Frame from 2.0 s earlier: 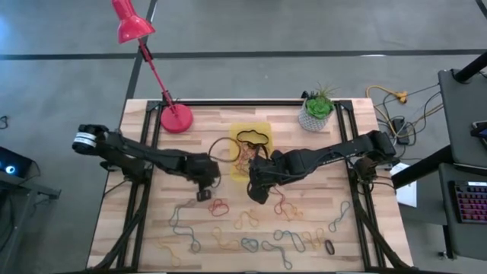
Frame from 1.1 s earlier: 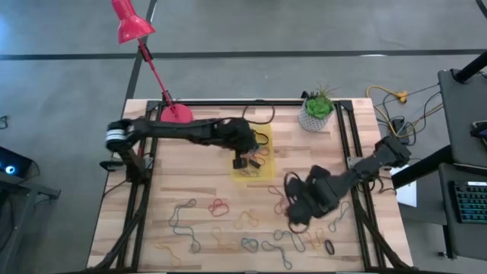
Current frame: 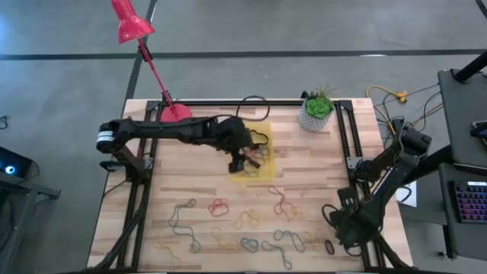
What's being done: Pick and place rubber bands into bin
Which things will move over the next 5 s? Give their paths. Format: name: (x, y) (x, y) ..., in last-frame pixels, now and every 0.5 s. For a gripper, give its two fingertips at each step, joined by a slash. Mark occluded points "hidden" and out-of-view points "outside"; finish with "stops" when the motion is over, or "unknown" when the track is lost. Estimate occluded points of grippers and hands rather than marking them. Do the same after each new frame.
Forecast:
robot's left gripper: (250, 146)/(250, 157) (238, 158)/(240, 169) (242, 158)/(245, 169) stops
robot's right gripper: (353, 220)/(349, 209) (347, 225)/(341, 215) (348, 226)/(343, 217) (343, 219)/(342, 217) (338, 214)/(337, 209) (338, 219)/(335, 211) (337, 223)/(334, 216) (338, 227)/(336, 220) (335, 228)/(333, 222) (332, 223)/(331, 221) (332, 221)/(332, 221)

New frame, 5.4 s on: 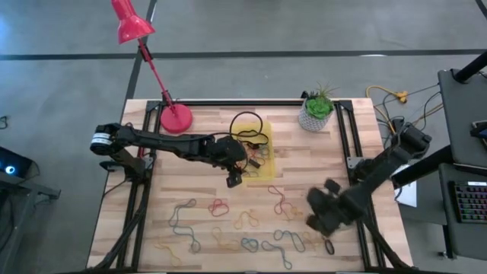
teal rubber band: (181, 212) (181, 212) (181, 212) (181, 212) (181, 212) (181, 212) (182, 211) (184, 209) (210, 190) (235, 171) (254, 155)
robot's left gripper: (244, 160)/(246, 170) (236, 163)/(239, 173) (223, 163)/(226, 173) (213, 172)/(215, 182) (188, 194)/(188, 204) (181, 203)/(180, 213) (184, 203)/(184, 207) (191, 199)/(191, 199) (218, 159)/(218, 159) (253, 137)/(254, 138) (248, 151)/(249, 160)
robot's right gripper: (310, 202)/(310, 202) (271, 146)/(271, 146) (261, 158)/(262, 157) (279, 193)/(280, 183) (295, 218)/(295, 207) (292, 212)/(293, 201) (292, 210)/(293, 199) (294, 209)/(295, 198) (294, 209)/(295, 198) (294, 208)/(297, 198) (316, 225)/(318, 214)

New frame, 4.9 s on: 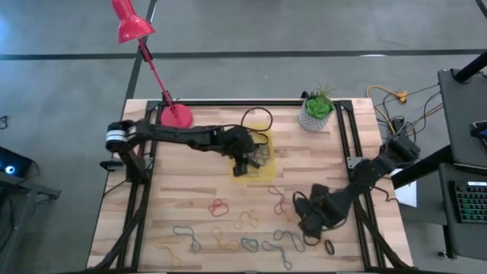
black rubber band: (330, 247) hidden hidden hidden hidden hidden hidden (245, 161) stops
robot's left gripper: (251, 151)/(252, 159) (241, 150)/(243, 159) (235, 158)/(236, 167) (234, 161)/(236, 170) (234, 161)/(236, 170) (232, 162)/(234, 171) (206, 168)/(208, 177) (182, 201)/(181, 211) (179, 225)/(177, 236) (182, 223)/(181, 229) (183, 223)/(183, 223)
robot's right gripper: (308, 217)/(310, 207) (330, 258)/(334, 249) (329, 248)/(337, 241) (328, 250)/(336, 246) (326, 245)/(326, 244) (280, 177)/(280, 177) (250, 156)/(253, 154) (247, 168)/(251, 158) (251, 168)/(255, 159) (251, 168)/(255, 159) (254, 169)/(258, 161)

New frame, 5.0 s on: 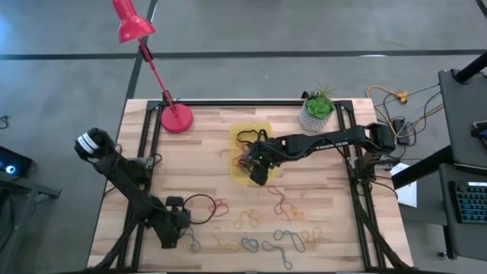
grey-blue rubber band: (188, 238) (186, 218) (183, 207) (183, 207) (183, 207) (184, 208) (186, 209) (186, 209) (186, 209) (186, 209) (197, 200)
robot's left gripper: (183, 223)/(183, 223) (185, 180)/(185, 180) (192, 184)/(192, 184) (188, 196)/(187, 203) (185, 194)/(185, 200) (184, 200)/(184, 200) (203, 193)/(203, 193) (192, 197)/(192, 199) (187, 197)/(186, 204) (187, 201)/(187, 201) (195, 198)/(195, 198)
robot's right gripper: (254, 169)/(258, 161) (257, 178)/(261, 169) (274, 180)/(279, 170) stops

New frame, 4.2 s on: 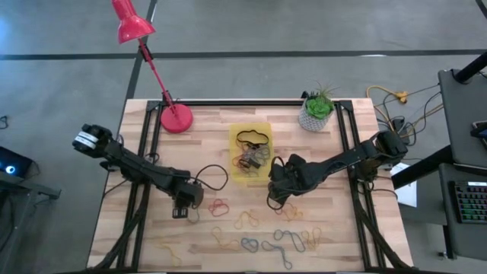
grey-blue rubber band: (186, 209) (186, 209) (209, 191) (239, 168) (259, 154) stops
robot's left gripper: (188, 199)/(187, 204) (186, 201)/(186, 201) (205, 188)/(205, 188) (239, 138)/(239, 138) (252, 143)/(252, 144) (222, 176)/(220, 181) (198, 199)/(198, 205) (199, 194)/(199, 200) (201, 193)/(201, 199) stops
robot's right gripper: (276, 181)/(281, 171) (276, 181)/(281, 171) (275, 181)/(280, 171) (276, 181)/(281, 172) (282, 188)/(288, 180) (284, 188)/(289, 179) (285, 197)/(289, 188) (295, 217)/(296, 206) (292, 210)/(295, 201) (293, 204)/(294, 201) (287, 197)/(287, 197)

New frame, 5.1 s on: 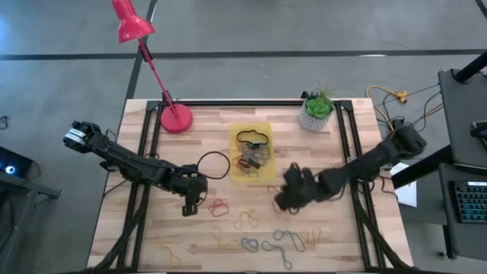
yellow rubber band: (169, 254) (169, 254) (169, 254) (169, 254) (169, 254) (168, 252) (175, 223) (210, 185) (249, 160) stops
robot's left gripper: (203, 192)/(203, 198) (203, 192)/(204, 198) (202, 194)/(202, 201) (179, 226)/(176, 233) (171, 251)/(168, 258) (171, 246)/(170, 248) (171, 211)/(171, 211) (208, 158)/(208, 158) (250, 143)/(250, 143) (244, 155)/(246, 162) (228, 151)/(231, 162)
robot's right gripper: (281, 188)/(281, 188) (260, 141)/(260, 141) (255, 167)/(259, 160) (272, 190)/(273, 178) (273, 185)/(274, 174) (271, 186)/(273, 175) (271, 186)/(273, 175) (276, 193)/(279, 182) (283, 203)/(288, 193) (287, 206)/(292, 196) (281, 196)/(289, 190)

